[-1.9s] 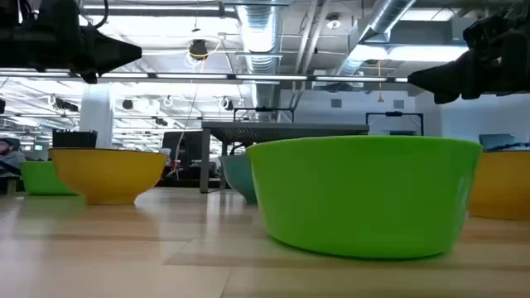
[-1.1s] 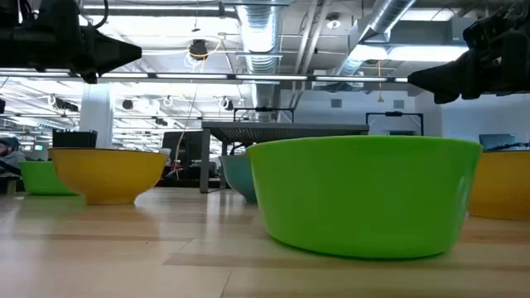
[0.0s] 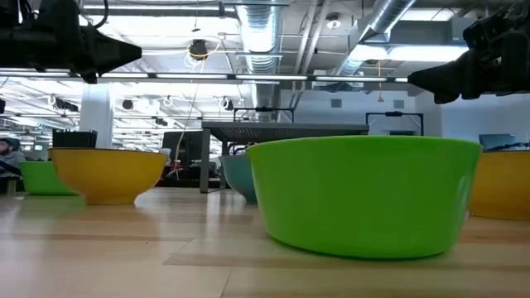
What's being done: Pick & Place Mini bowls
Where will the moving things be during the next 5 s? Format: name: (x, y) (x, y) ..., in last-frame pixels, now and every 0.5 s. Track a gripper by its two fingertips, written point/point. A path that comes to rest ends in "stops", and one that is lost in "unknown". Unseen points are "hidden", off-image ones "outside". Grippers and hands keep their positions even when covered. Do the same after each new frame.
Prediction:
robot's left gripper: (141, 55)/(141, 52) (141, 55)/(141, 52) (141, 55)/(141, 52) (141, 55)/(141, 52) (141, 55)/(141, 52) (140, 47)/(140, 43) (147, 53)/(146, 50) (175, 32)/(174, 29) (182, 38)/(187, 37) (187, 44)/(193, 39) (186, 45)/(193, 41)
robot's right gripper: (410, 80)/(408, 81) (410, 80)/(408, 81) (410, 80)/(408, 81) (410, 80)/(408, 81) (410, 79)/(408, 81) (412, 52)/(409, 56) (406, 47)/(404, 50) (376, 50)/(375, 57) (405, 109)/(407, 113) (409, 164)/(415, 162) (407, 185)/(411, 182)

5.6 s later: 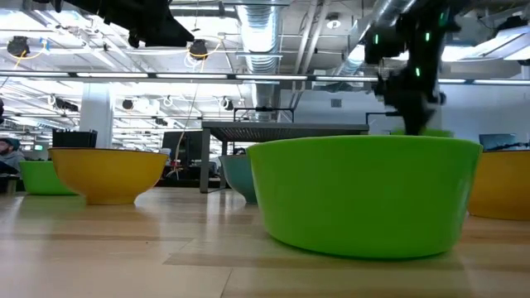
green bowl: (422, 141) (352, 95) (341, 111) (338, 115) stops
robot's left gripper: (186, 45)/(193, 41) (187, 45)/(192, 41) (187, 45)/(192, 42) (187, 45)/(192, 42) (187, 49)/(191, 46) (188, 54)/(184, 46) (197, 45)/(189, 31) (215, 50)/(210, 38) (216, 48)/(210, 36) (216, 47)/(211, 35) (210, 64)/(205, 52)
robot's right gripper: (408, 141)/(408, 141) (339, 93)/(339, 93) (330, 115)/(330, 115) (326, 121)/(326, 120) (329, 79)/(328, 80) (379, 71)/(376, 74) (385, 129)/(380, 131) (382, 165)/(378, 163) (392, 171)/(390, 167) (404, 186)/(403, 185) (365, 132)/(365, 132)

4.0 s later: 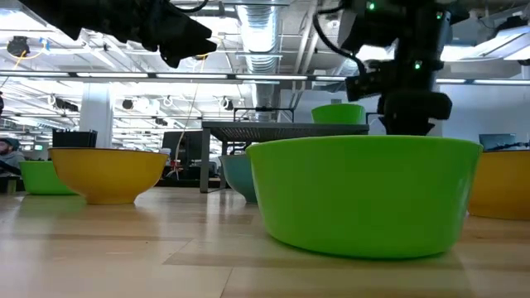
yellow bowl: hidden hidden hidden (301, 67) (293, 82) (285, 96) (281, 106) stops
robot's left gripper: (216, 48)/(210, 36) (216, 47)/(211, 35) (210, 64)/(205, 52) (209, 65)/(204, 53) (210, 65)/(204, 53) (210, 59)/(204, 46) (210, 55)/(203, 41) (210, 55)/(203, 41) (209, 55)/(203, 41) (209, 55)/(203, 41) (208, 52)/(201, 37)
robot's right gripper: (392, 171)/(390, 167) (404, 186)/(403, 185) (365, 132)/(365, 132) (298, 57)/(298, 57) (291, 80)/(291, 80) (280, 98)/(280, 98) (284, 111)/(284, 111) (285, 112)/(285, 112) (287, 113)/(286, 111) (286, 107)/(285, 105) (295, 52)/(294, 51)

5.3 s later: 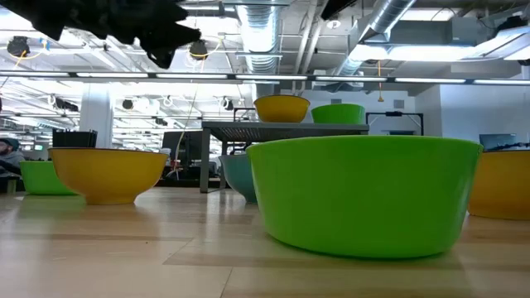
teal bowl: (263, 178) (263, 178) (263, 178) (260, 176) (254, 166) (241, 123) (232, 105) (225, 105) (218, 104) (222, 107) (226, 108)
robot's left gripper: (199, 34)/(186, 17) (232, 72)/(220, 61) (249, 139)/(237, 135) (246, 163)/(234, 163) (242, 179)/(233, 183) (242, 144)/(241, 144) (222, 65)/(222, 65) (218, 100)/(218, 101) (223, 106)/(223, 107) stops
robot's right gripper: (327, 14)/(324, 17) (358, 51)/(354, 56) (374, 60)/(370, 63) (371, 77)/(368, 80) (370, 75)/(368, 78) (371, 75)/(368, 78) (371, 76)/(368, 79) (368, 78)/(365, 80) stops

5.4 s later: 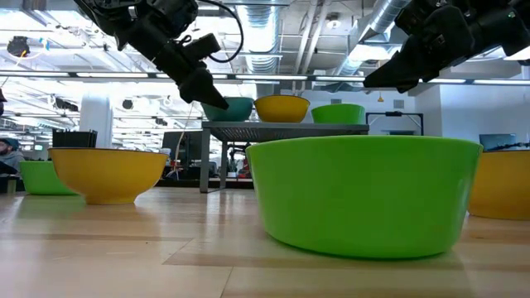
yellow bowl: (108, 175) (108, 175) (108, 175) (108, 175) (108, 175) (108, 175) (108, 175) (111, 160) (115, 137) (161, 95) (202, 61)
robot's left gripper: (225, 104)/(226, 107) (223, 93)/(226, 98) (230, 54)/(230, 54) (191, 70)/(182, 58) (110, 97)/(90, 73) (115, 106)/(97, 87) (106, 150)/(89, 142) (95, 183)/(76, 183) (108, 126)/(106, 125) (160, 71)/(159, 70) (194, 73)/(193, 73)
robot's right gripper: (365, 81)/(363, 83) (365, 81)/(363, 83) (366, 80)/(364, 83) (363, 98)/(361, 101) (339, 112)/(338, 114) (311, 108)/(309, 111) (302, 118)/(297, 120) (305, 122)/(300, 124) (305, 123)/(301, 125) (309, 126)/(306, 129) (313, 121)/(309, 125)

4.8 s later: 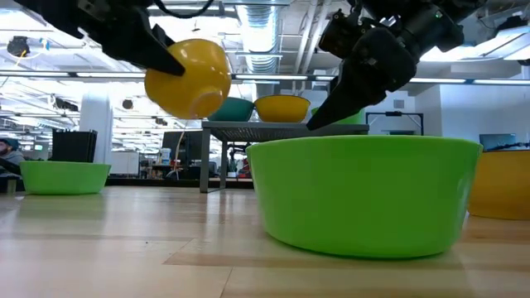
yellow bowl: (188, 79) (224, 36) (268, 46) (270, 60) (271, 74) (272, 85) (272, 86) (272, 87) (274, 89) (275, 89) (275, 95)
robot's left gripper: (185, 73)/(184, 72) (223, 33)/(222, 33) (271, 47)/(271, 48) (284, 75)/(284, 75) (280, 84)/(280, 85) (278, 87)/(278, 88) stops
robot's right gripper: (311, 124)/(308, 128) (314, 120)/(309, 125) (313, 122)/(309, 126) (322, 133)/(317, 135) stops

